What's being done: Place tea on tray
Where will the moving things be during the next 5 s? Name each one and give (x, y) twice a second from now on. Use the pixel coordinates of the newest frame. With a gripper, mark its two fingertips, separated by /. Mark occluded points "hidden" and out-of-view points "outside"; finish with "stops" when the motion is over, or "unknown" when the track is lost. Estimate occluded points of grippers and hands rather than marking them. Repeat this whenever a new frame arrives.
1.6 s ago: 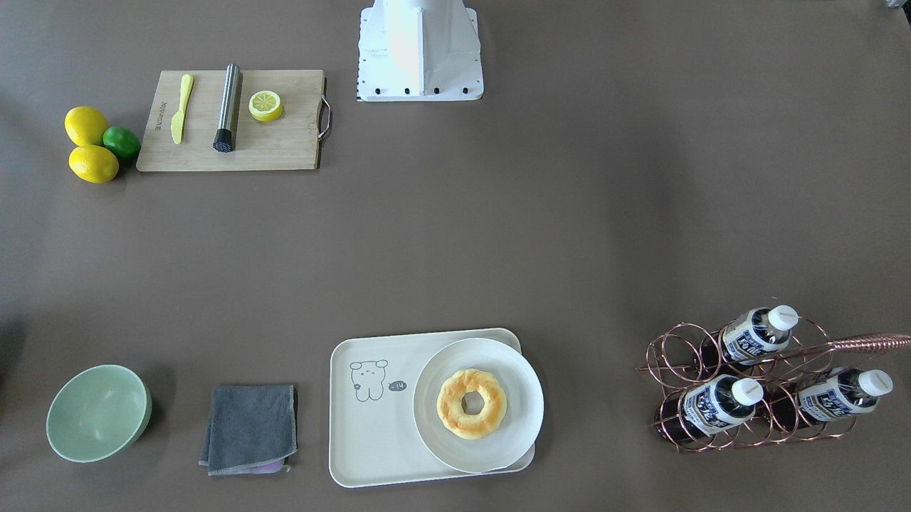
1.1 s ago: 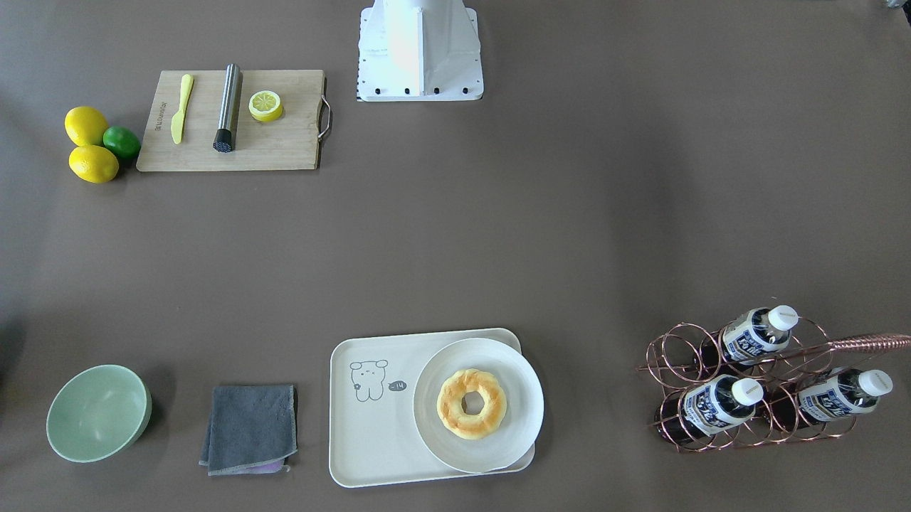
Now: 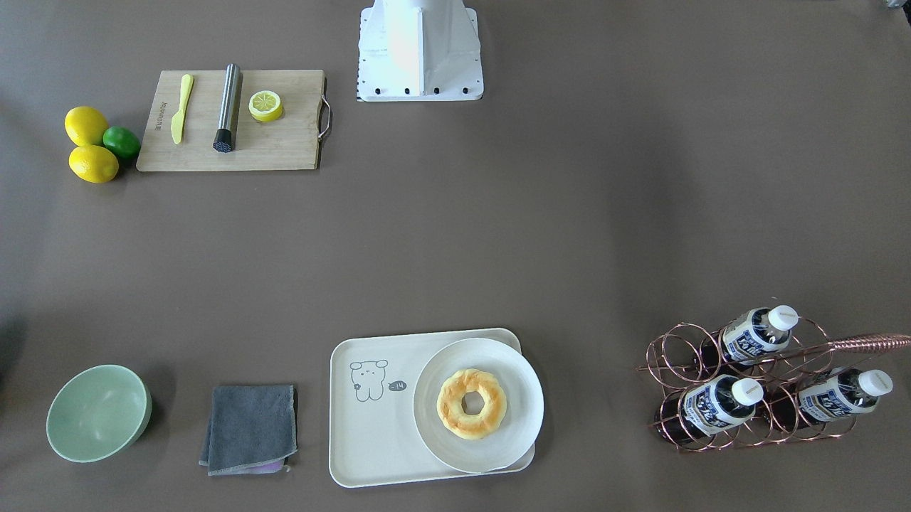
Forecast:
robot's left gripper: outside outside outside outside outside outside outside outside/(853, 213) (855, 254)/(787, 237) (857, 268)/(786, 256) (817, 284)/(750, 280)

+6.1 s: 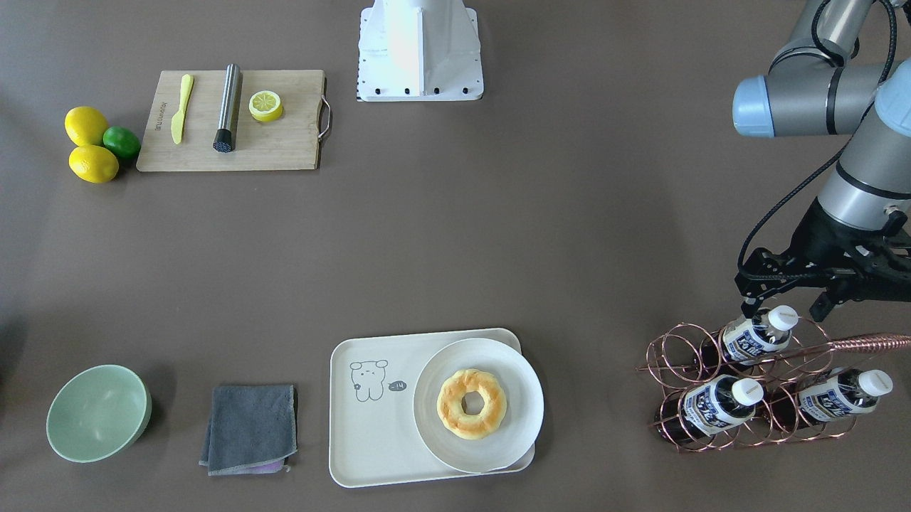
dark tea bottle with white cap: (744, 340) (744, 340) (745, 340) (755, 339) (783, 338) (811, 311) (791, 278) (700, 250) (604, 219) (502, 189) (426, 171)
robot's left gripper: (811, 318)/(749, 315) (801, 322)/(760, 320) (800, 323)/(764, 321) (798, 324)/(775, 323) (840, 323)/(816, 323) (889, 289)/(860, 289) (882, 234)/(852, 235) (723, 200)/(697, 201) (593, 169)/(568, 171) (485, 145)/(462, 147) (428, 133)/(406, 135)

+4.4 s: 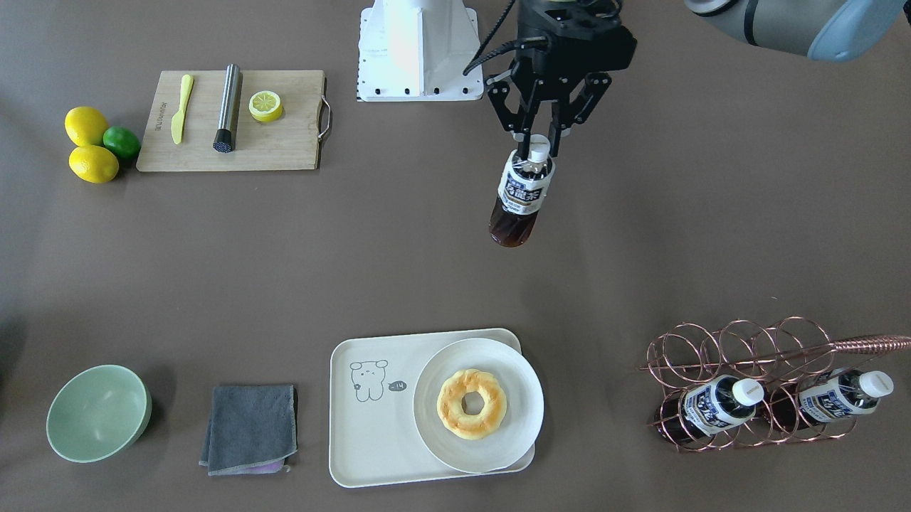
dark tea bottle with white cap: (521, 193) (433, 172) (422, 173) (417, 176) (411, 179) (414, 184) (416, 188) stops
robot's left gripper: (508, 148)/(484, 150) (436, 135)/(414, 137) (419, 132)/(398, 133) (415, 142)/(395, 143) (419, 147)/(398, 149) (419, 152)/(399, 154) (424, 157)/(403, 159) (443, 158)/(392, 162) (461, 152)/(401, 155) (526, 192)/(461, 194) (620, 219)/(559, 222)

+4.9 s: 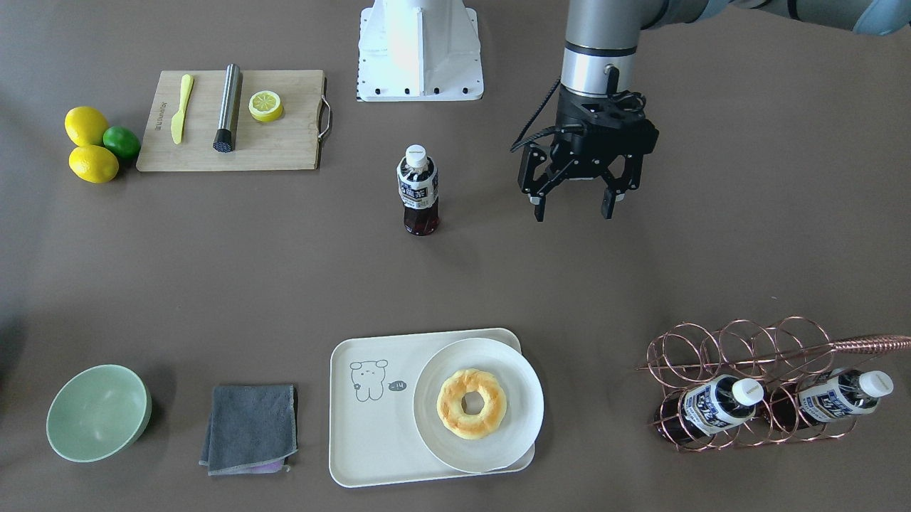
robot's left gripper: (603, 218)/(541, 220) (770, 228)/(704, 225) outside/(883, 219) outside outside outside stops
robot's right gripper: outside outside outside outside (124, 217)/(45, 228) (266, 193)/(193, 200) (365, 160)/(299, 165) (427, 143)/(365, 147) (440, 145)/(380, 148) (442, 148)/(384, 151) (438, 153)/(387, 155)

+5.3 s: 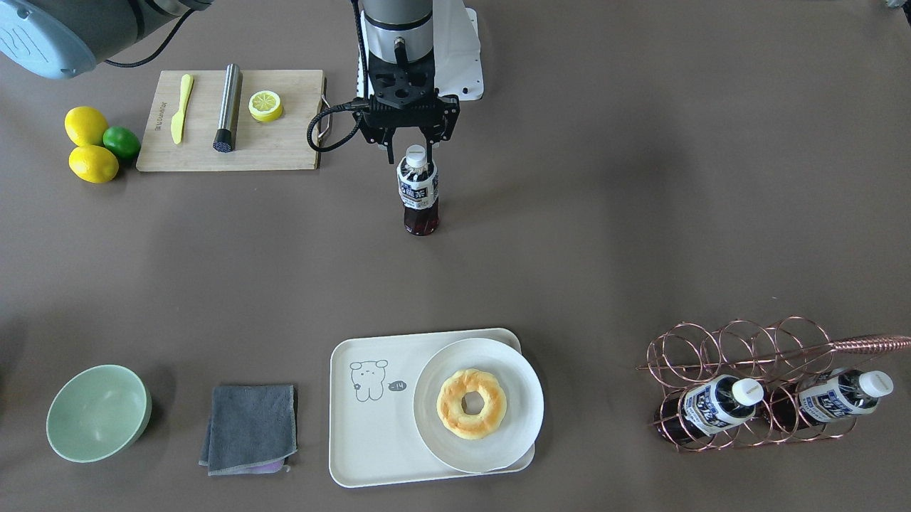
dark tea bottle with white cap: (419, 192) (419, 192) (418, 192) (417, 192) (409, 203) (386, 242) (363, 282) (355, 318) (356, 351) (357, 384) (357, 394)
robot's right gripper: (428, 160)/(393, 162) (428, 164)/(393, 166) (430, 162)/(399, 163) (429, 164)/(399, 165) (423, 170)/(402, 171) (404, 200)/(380, 200) (357, 283)/(330, 284) (331, 367)/(303, 367) (358, 379)/(331, 378) (365, 384)/(340, 384) (359, 387)/(332, 388)

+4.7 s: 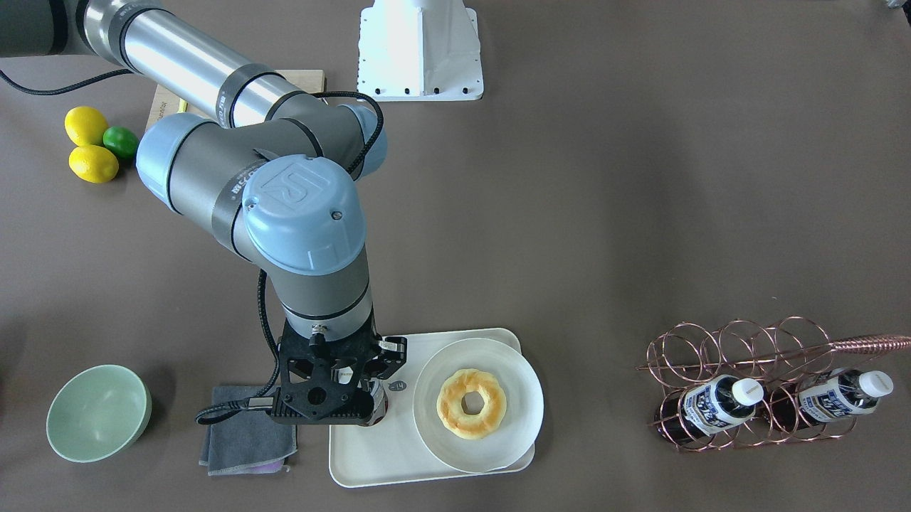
robot's right gripper: (364, 386)/(338, 386) (363, 387)/(325, 387) (381, 384)/(307, 384) (371, 332)/(291, 331) (218, 230)/(134, 226) outside outside outside outside outside outside

